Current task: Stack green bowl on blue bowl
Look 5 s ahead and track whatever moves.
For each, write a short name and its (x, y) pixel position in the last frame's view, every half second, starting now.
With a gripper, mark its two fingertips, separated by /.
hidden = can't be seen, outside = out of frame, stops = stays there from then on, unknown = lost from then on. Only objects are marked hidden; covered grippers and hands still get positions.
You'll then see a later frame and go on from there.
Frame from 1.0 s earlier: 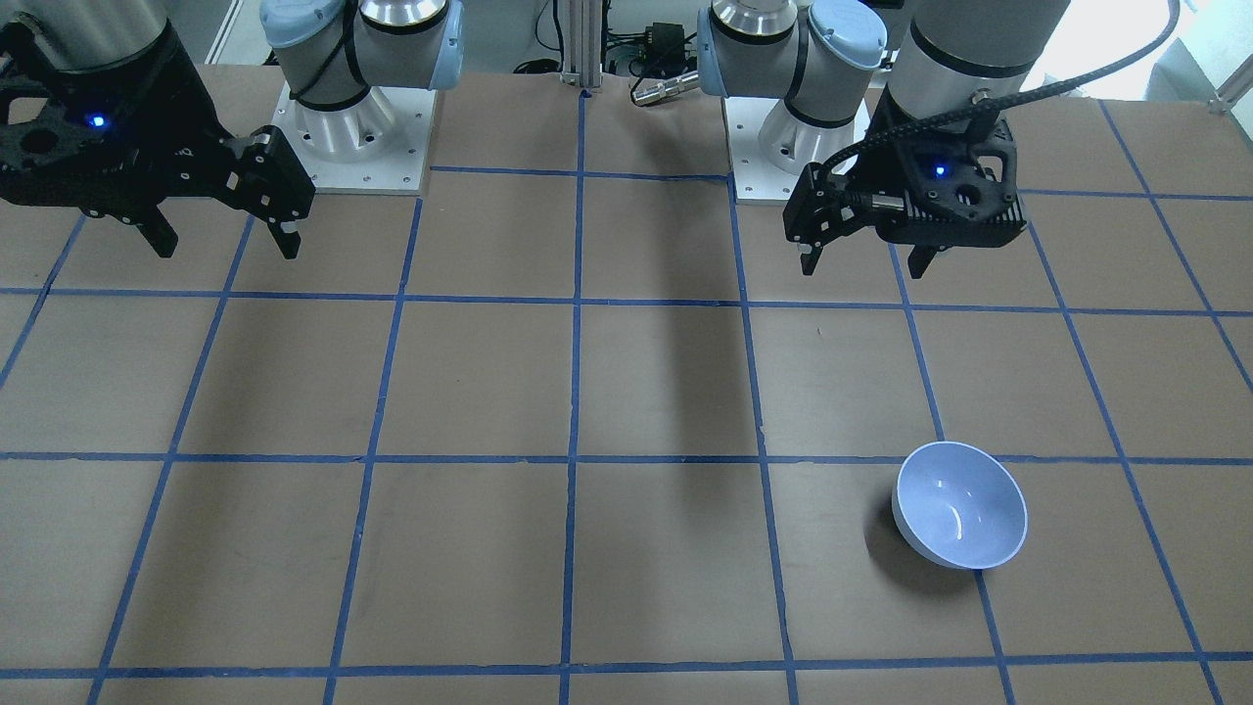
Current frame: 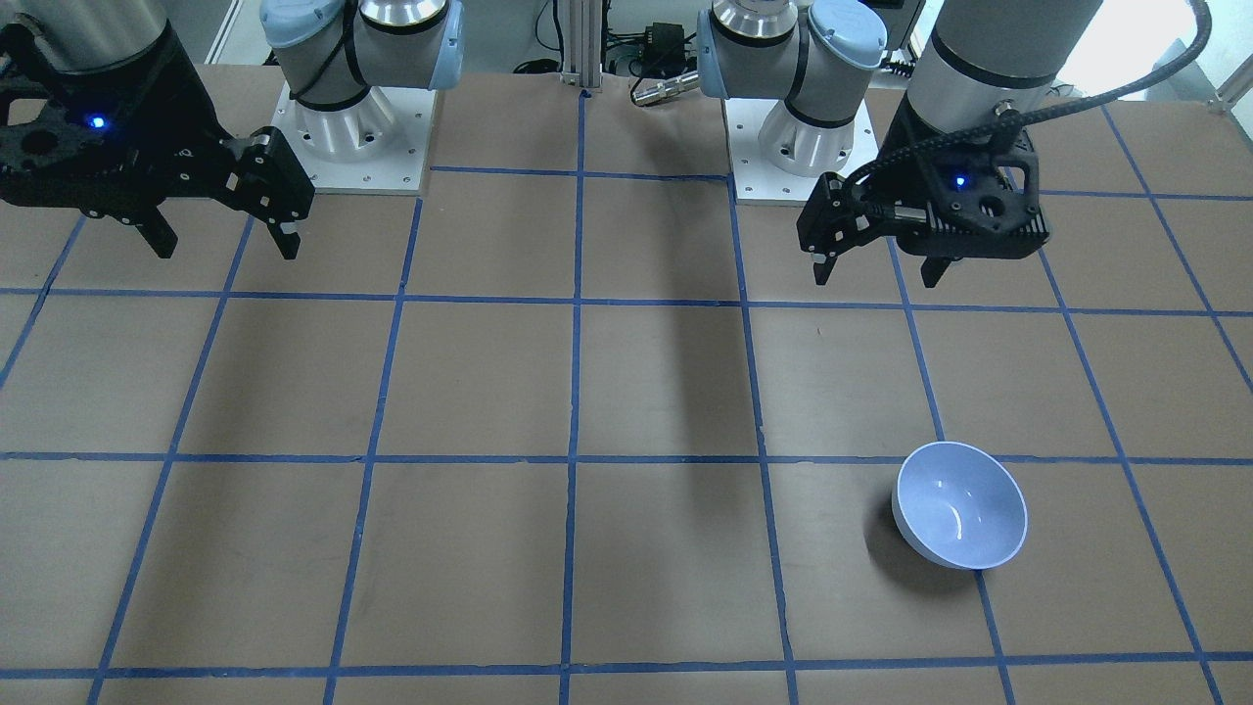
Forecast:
robot's left gripper: (921, 281)/(824, 277) (1061, 292)/(961, 274) outside/(1161, 308) outside outside outside outside outside outside outside outside

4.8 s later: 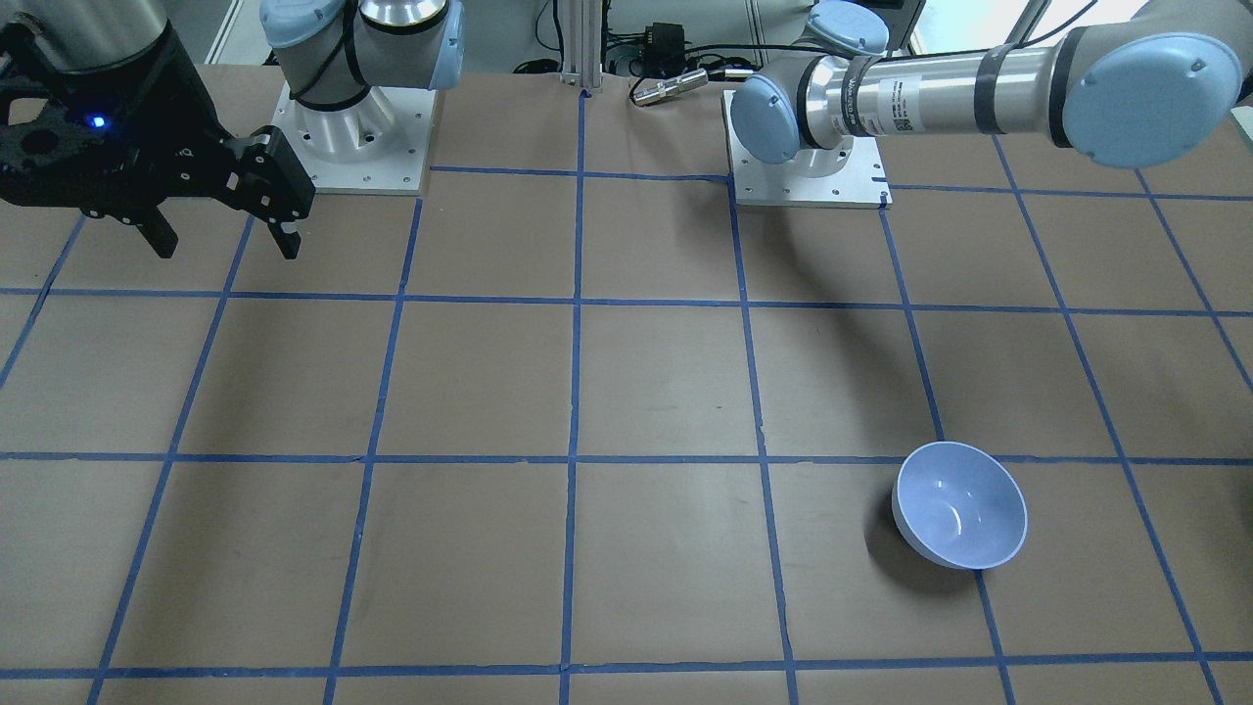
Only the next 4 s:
green bowl: hidden hidden (1231, 493) (1086, 489) (987, 488) (976, 494) (967, 499) stops
robot's left gripper: outside outside (1191, 436)/(1189, 431) (1018, 426)/(1016, 422) (953, 436)/(952, 433) (961, 456)/(949, 428) (1012, 439)/(966, 370) (1040, 339)/(966, 271) (946, 299)/(853, 260)

